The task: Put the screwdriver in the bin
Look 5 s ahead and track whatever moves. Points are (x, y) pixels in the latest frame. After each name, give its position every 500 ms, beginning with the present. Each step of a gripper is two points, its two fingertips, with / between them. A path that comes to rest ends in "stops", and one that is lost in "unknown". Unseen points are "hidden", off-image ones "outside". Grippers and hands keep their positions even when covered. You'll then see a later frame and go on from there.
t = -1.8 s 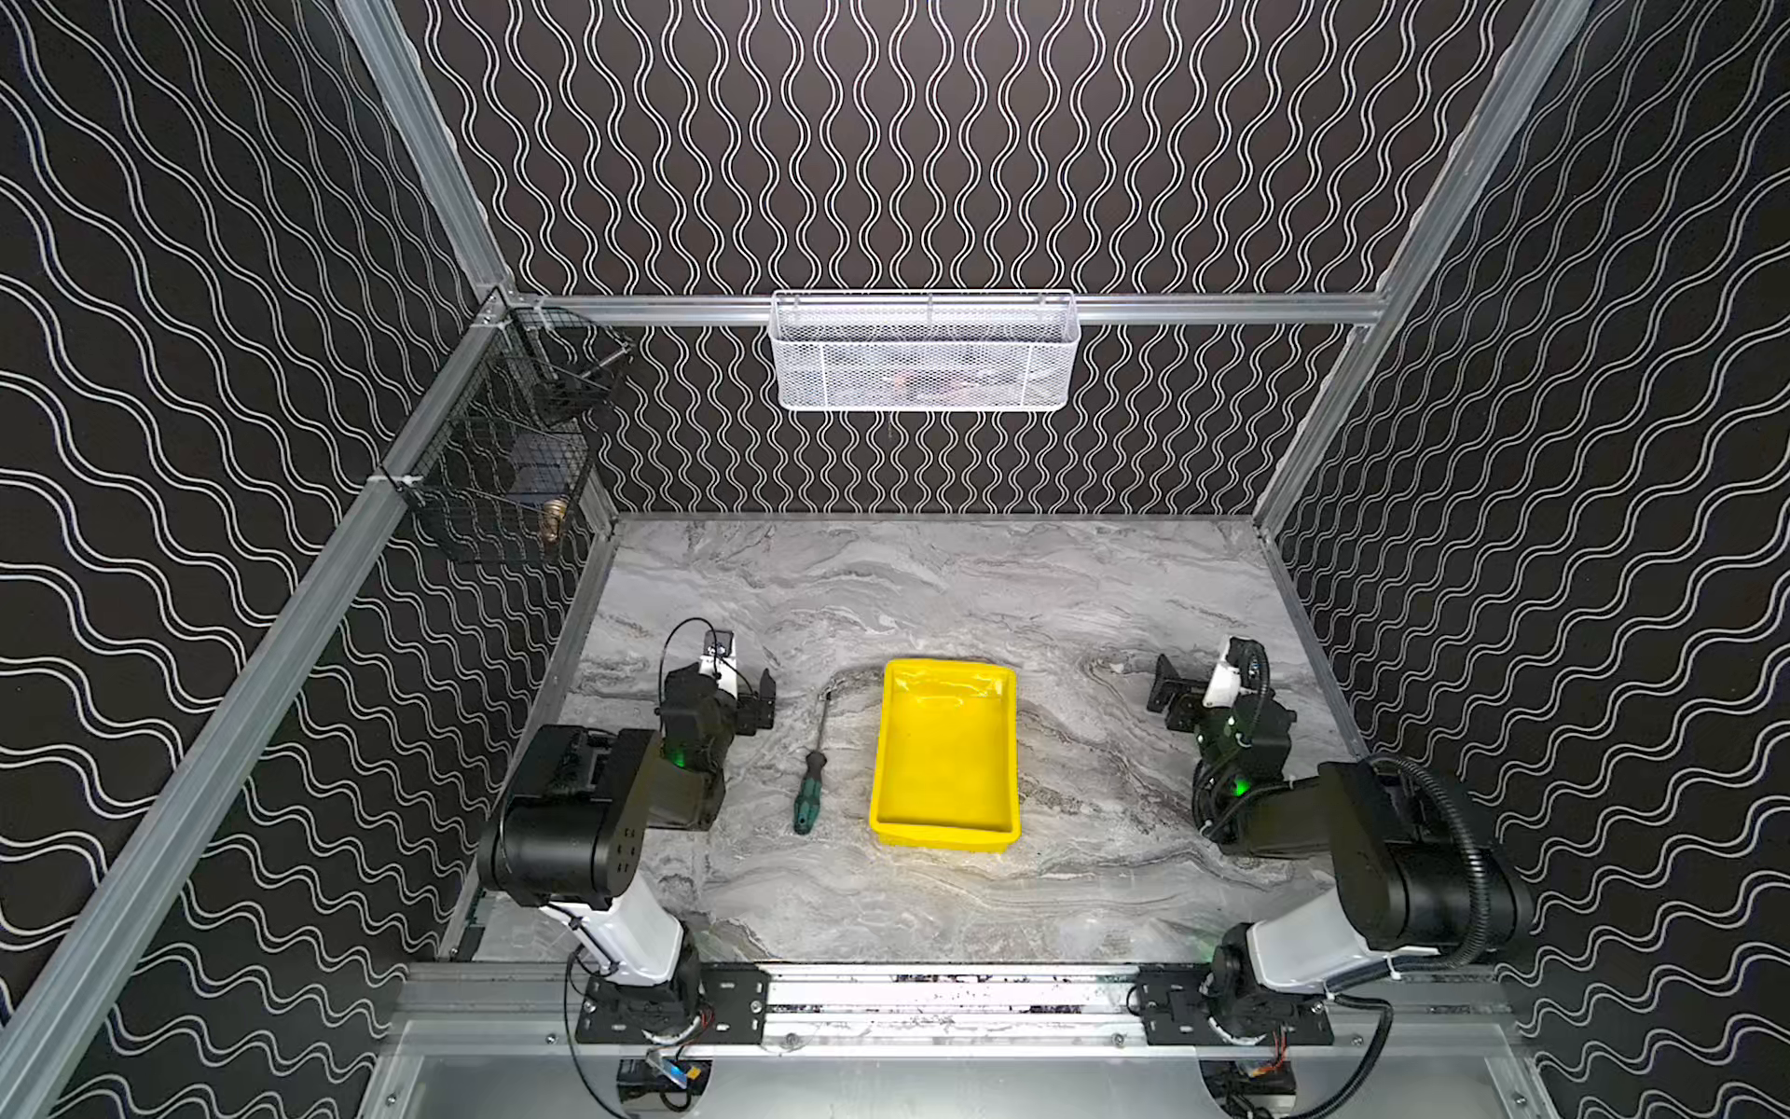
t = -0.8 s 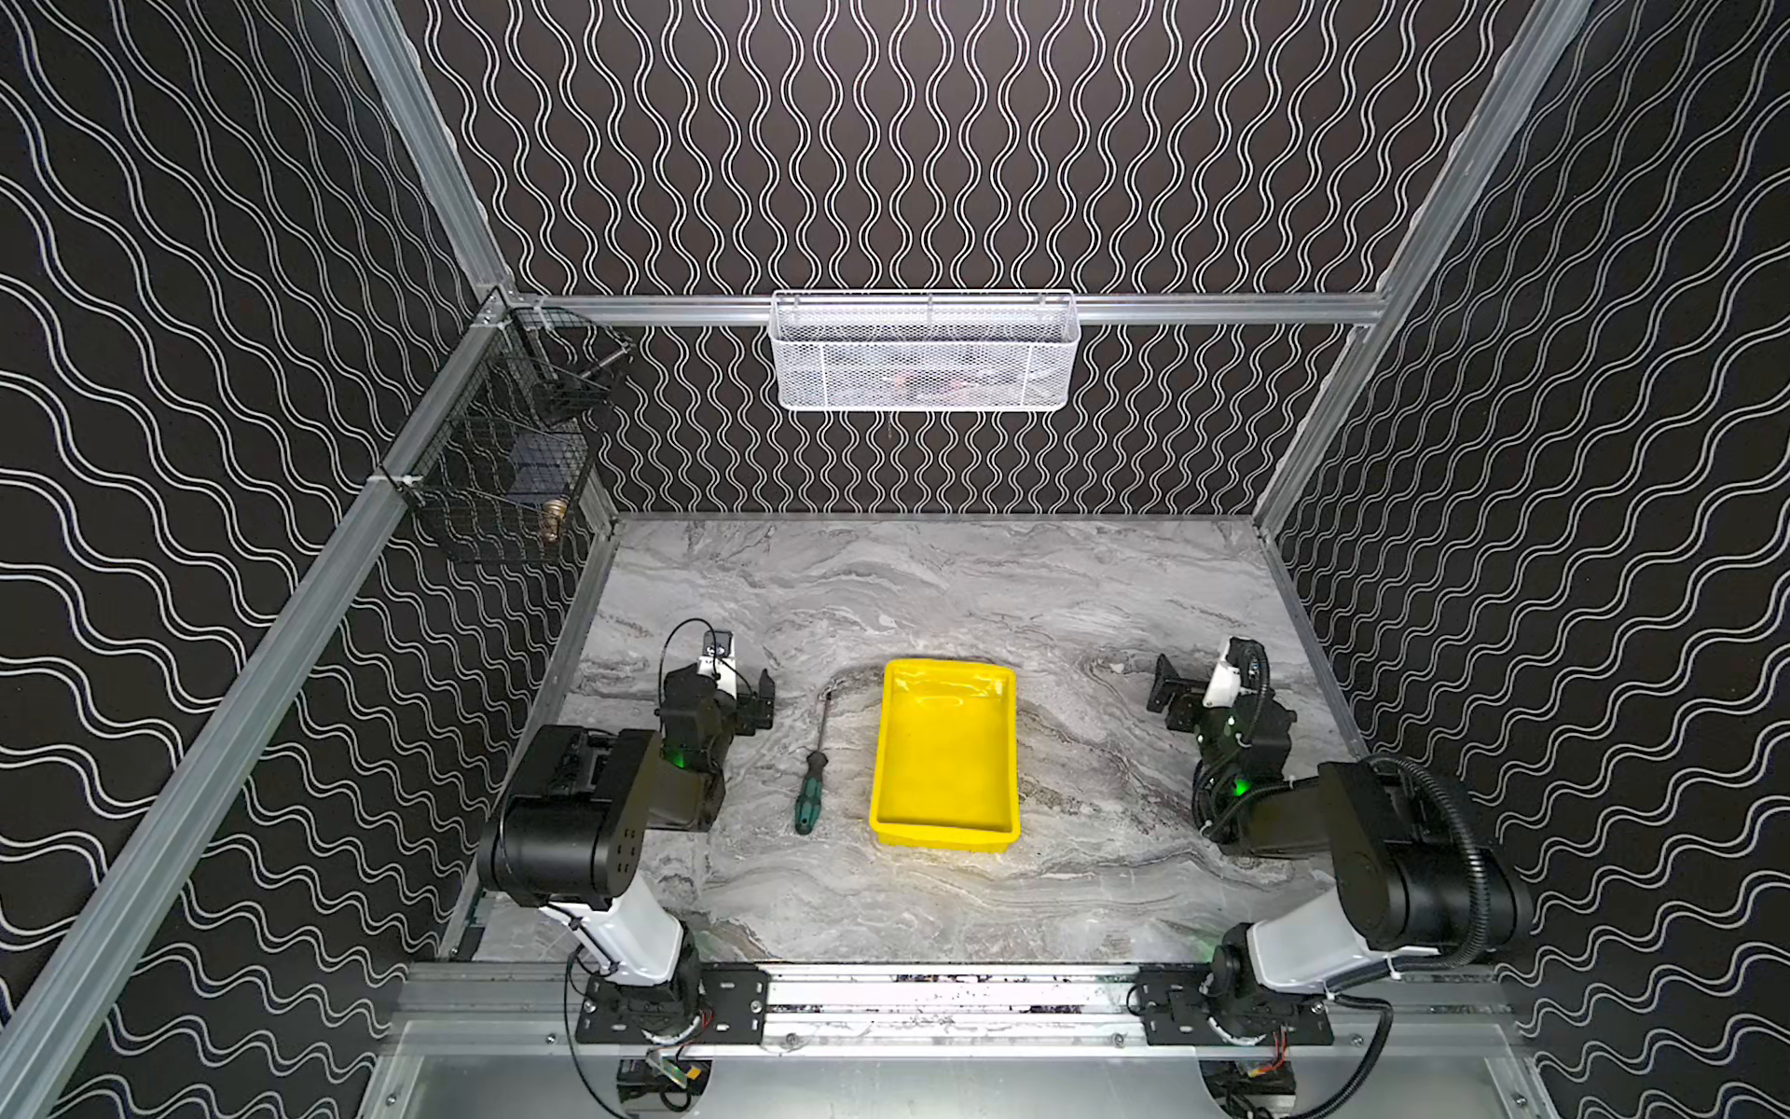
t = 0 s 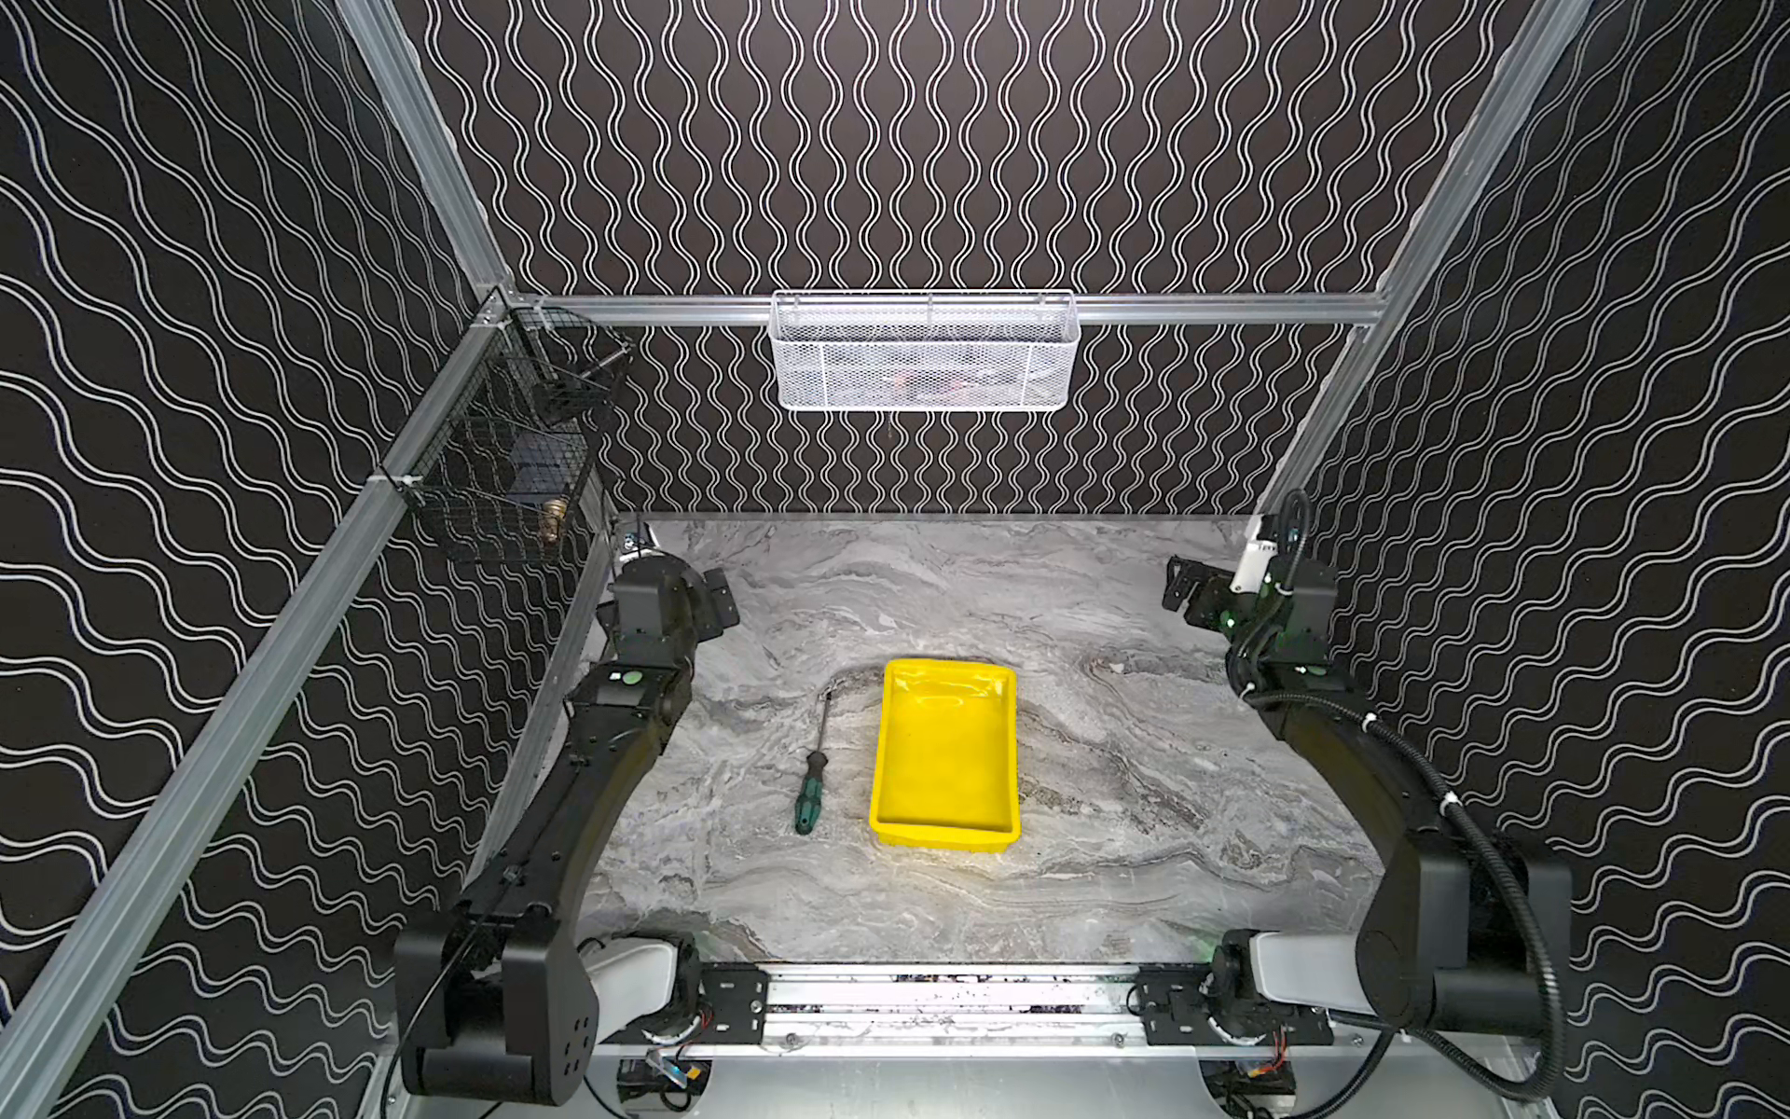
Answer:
green-handled screwdriver: (814, 769) (814, 769) (814, 769) (814, 769) (814, 769) (815, 768) (825, 743) (865, 720) (929, 730) (959, 759) (957, 767)
left gripper: (638, 585)/(722, 576) (702, 699)/(779, 698) (736, 774)/(818, 772) (750, 796)/(830, 792) (769, 794)/(828, 793) (798, 788)/(823, 788) (808, 767)/(835, 767) (845, 742)/(873, 745) (906, 751)/(934, 758) (935, 781)/(962, 790) (936, 789)/(962, 797)
right gripper: (1172, 565)/(1245, 573) (1148, 597)/(1199, 593) (1132, 618)/(1174, 608) (1120, 629)/(1162, 616) stops

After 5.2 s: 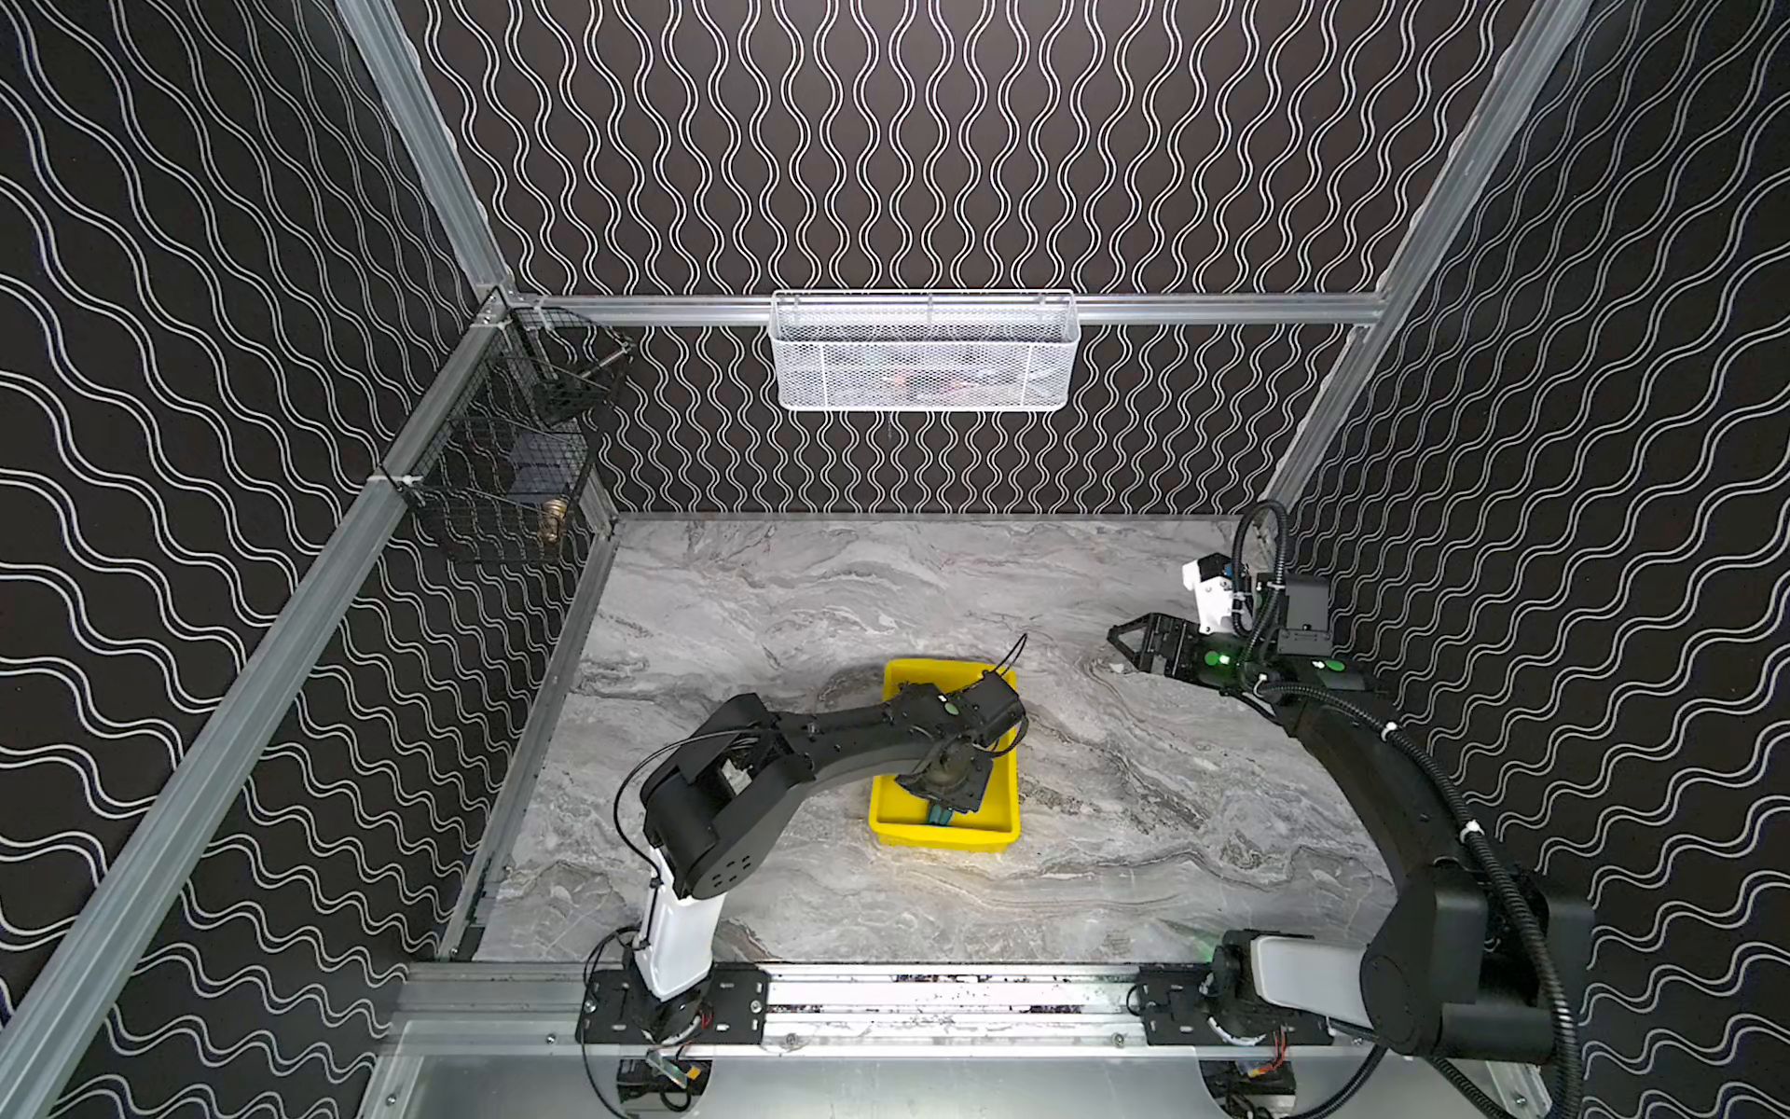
left gripper: (937, 792)/(962, 800) (896, 741)/(948, 753) (849, 673)/(922, 689) (721, 660)/(822, 666) (669, 673)/(751, 674) (663, 674)/(744, 672) (682, 672)/(762, 673) stops
right gripper: (1108, 635)/(1152, 621) (1113, 628)/(1158, 616) (1120, 618)/(1165, 609) (1160, 603)/(1210, 607) (1163, 659)/(1235, 667) stops

